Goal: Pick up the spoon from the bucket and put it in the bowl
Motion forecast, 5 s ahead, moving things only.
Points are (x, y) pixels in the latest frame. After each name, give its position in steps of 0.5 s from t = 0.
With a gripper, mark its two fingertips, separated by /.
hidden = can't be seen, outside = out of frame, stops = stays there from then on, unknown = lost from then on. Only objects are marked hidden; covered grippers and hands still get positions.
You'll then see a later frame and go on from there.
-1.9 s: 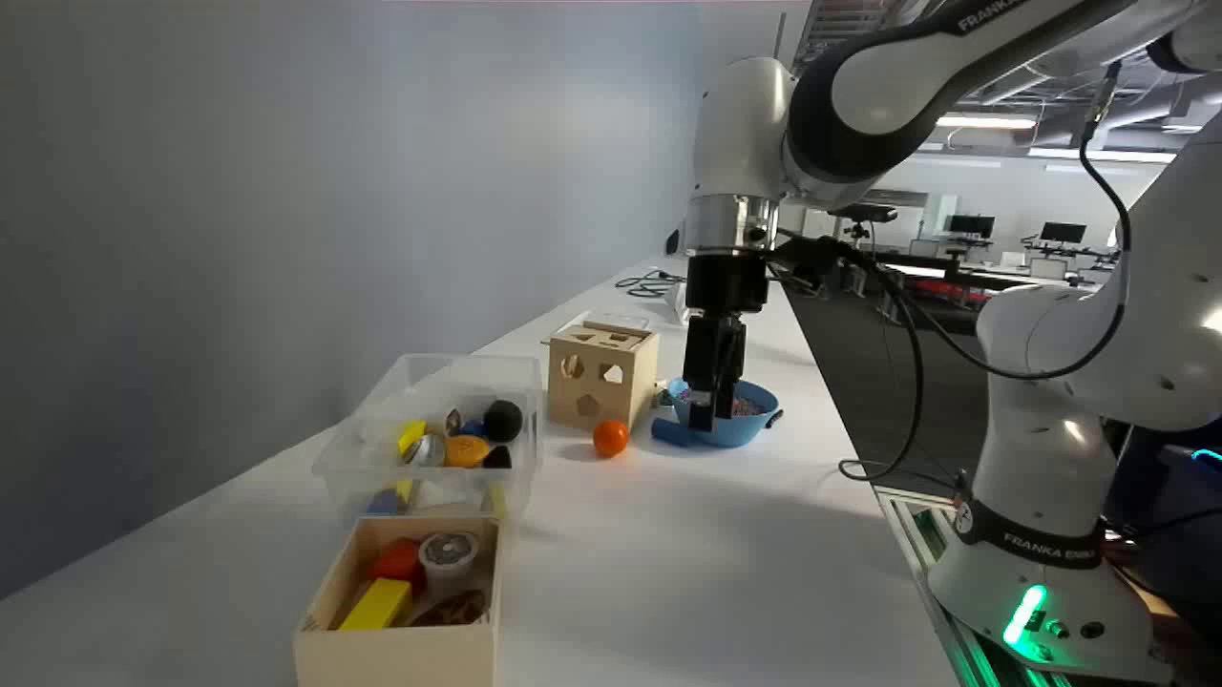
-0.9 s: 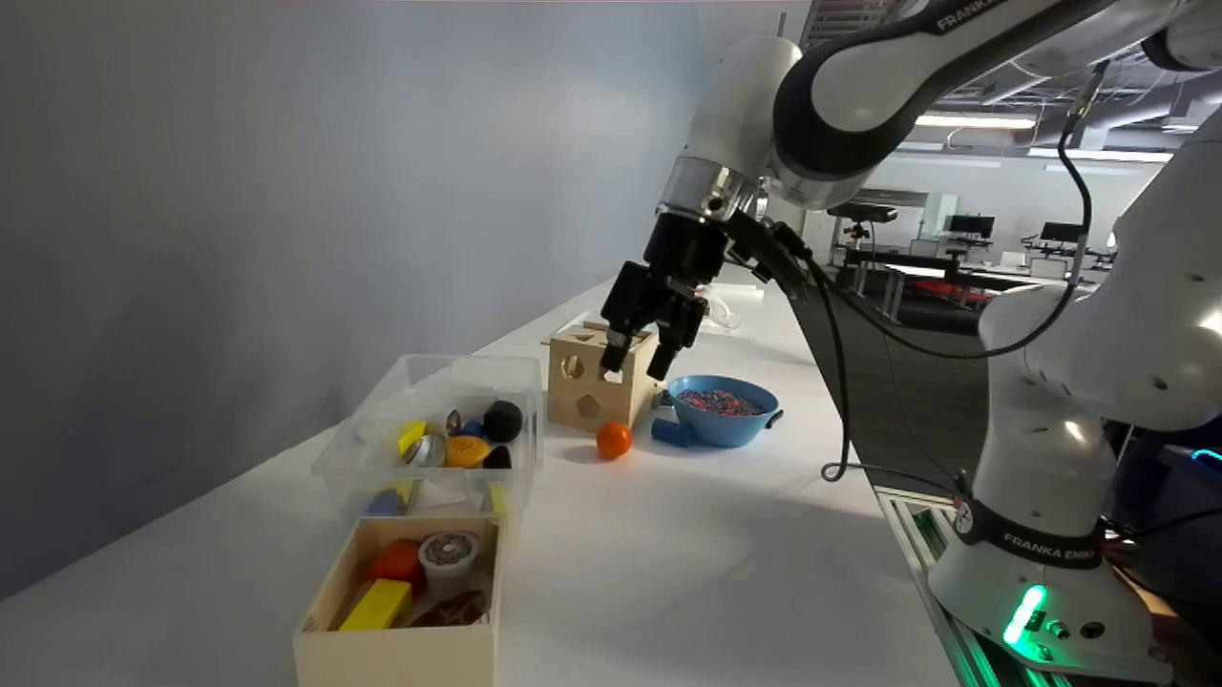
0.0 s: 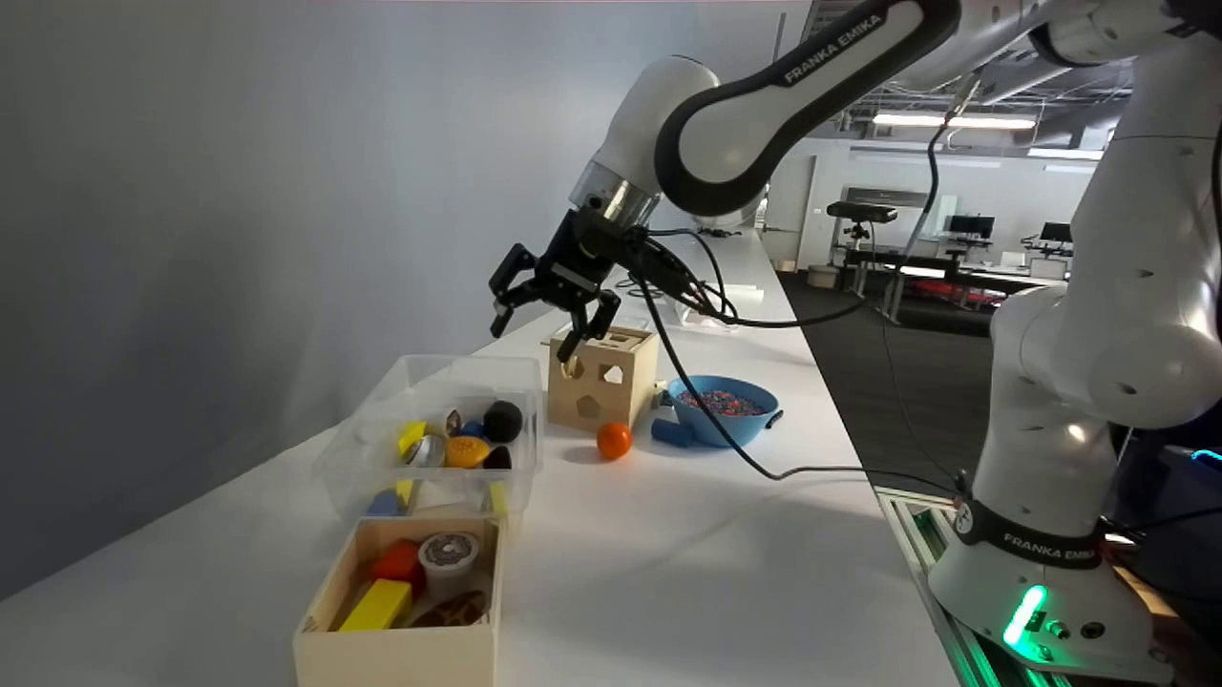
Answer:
clear plastic bin: (435, 445) (435, 445) (435, 445) (435, 445) (428, 446) (409, 451) (398, 454) stops
gripper: (559, 357)/(497, 334) (538, 376)/(472, 359) (516, 380)/(450, 361) (478, 428)/(415, 417) (452, 482)/(424, 481) (437, 486)/(402, 486) (433, 489)/(396, 490) (428, 492)/(428, 492) (409, 471)/(409, 471) (437, 464)/(405, 463) (467, 458)/(399, 455)

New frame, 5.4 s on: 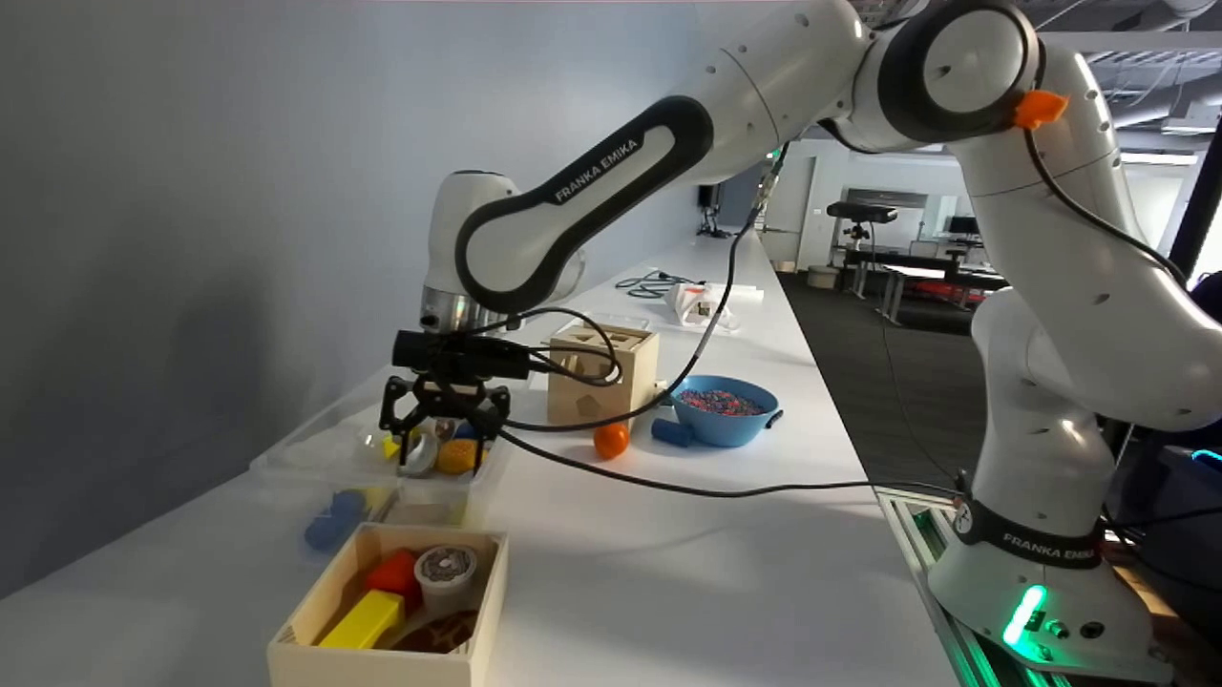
metal spoon: (407, 471) (407, 471) (406, 472) (393, 472) (357, 457) (338, 389) (416, 358) (498, 339) (559, 338) (599, 319) (687, 307)
clear plastic bin: (397, 454) (397, 454) (395, 454) (384, 454) (362, 453) stops
gripper: (475, 463)/(407, 460) (458, 469)/(396, 468) (448, 479)/(404, 484) (412, 481)/(403, 482) (361, 458)/(351, 458) (332, 373)/(322, 369) (385, 345)/(376, 339) (523, 346)/(514, 340) (559, 349)/(550, 343) (596, 338)/(587, 333) (687, 331)/(678, 327)

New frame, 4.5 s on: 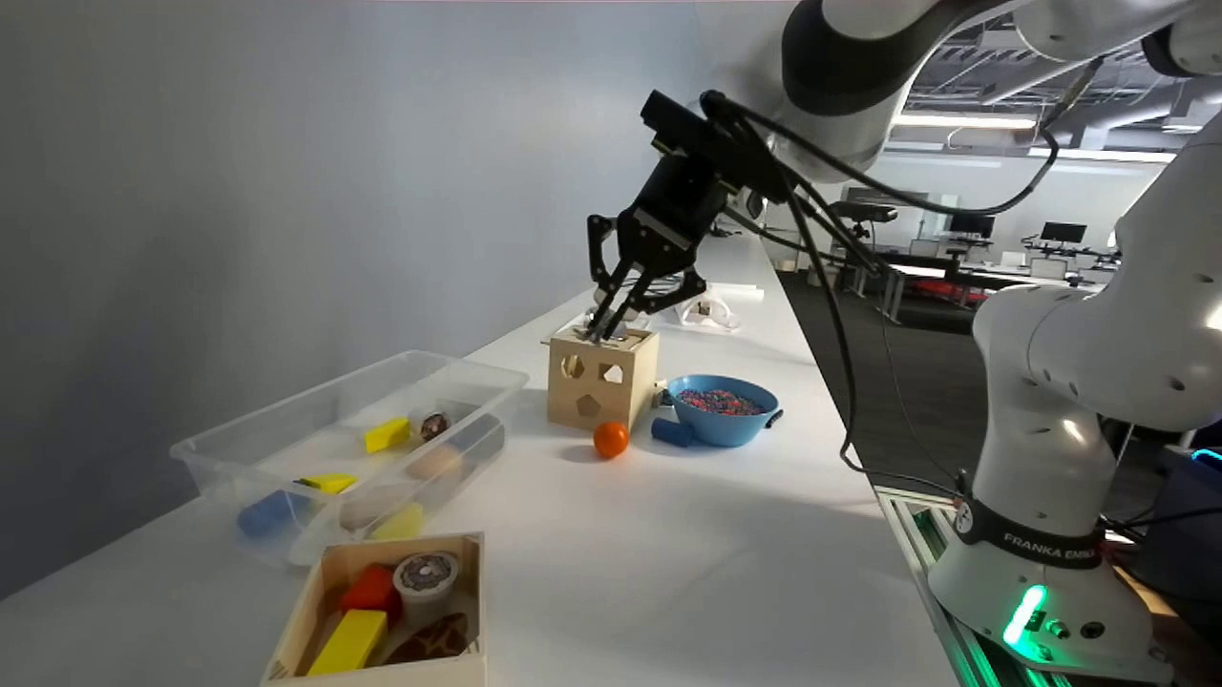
metal spoon: (605, 317) (688, 307) (699, 311) (717, 323) (728, 329) (731, 335) (732, 347) (733, 359) (726, 369) (716, 373) (715, 379)
gripper: (602, 337)/(593, 332) (689, 330)/(681, 327) (695, 330)/(687, 327) (717, 345)/(710, 344) (735, 343)/(728, 342) (735, 351)/(728, 350) (745, 356)/(738, 355) (737, 371)/(730, 371) (733, 378)/(726, 378) (724, 384)/(717, 384) (722, 384)/(715, 385)

